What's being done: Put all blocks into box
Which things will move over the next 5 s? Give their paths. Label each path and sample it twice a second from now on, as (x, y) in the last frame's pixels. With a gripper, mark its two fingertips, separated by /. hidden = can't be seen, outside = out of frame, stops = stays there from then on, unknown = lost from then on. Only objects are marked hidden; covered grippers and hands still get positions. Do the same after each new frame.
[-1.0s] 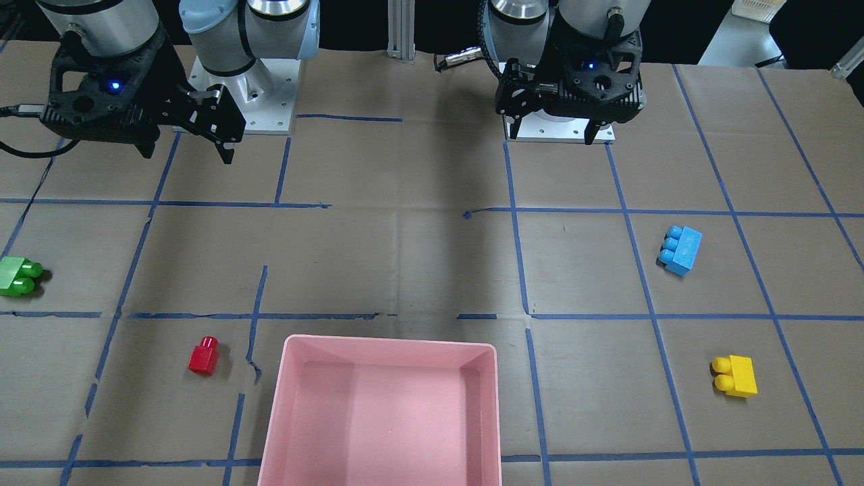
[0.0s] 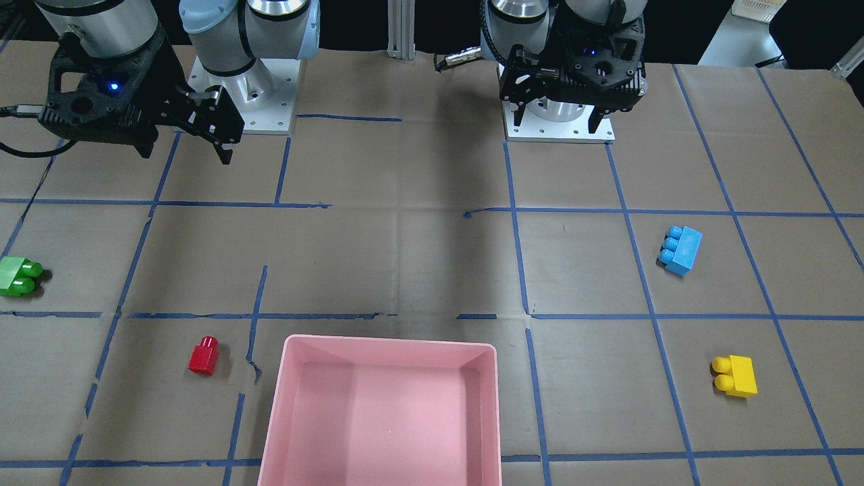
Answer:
robot's left gripper: (589, 131)/(522, 124) (653, 143)/(587, 127) (717, 166)/(659, 144) (724, 198)/(673, 181) (708, 224)/(660, 210) (705, 248)/(662, 230) (707, 262)/(667, 241) (694, 262)/(657, 240) (686, 259)/(652, 239) (682, 257)/(654, 240) (685, 256)/(660, 242)
robot's right gripper: (229, 162)/(157, 157) (227, 163)/(155, 157) (225, 163)/(154, 157) (174, 172)/(100, 170) (23, 188)/outside outside outside (16, 268)/outside (36, 275)/outside (48, 277)/(2, 274) (46, 279)/(4, 275)

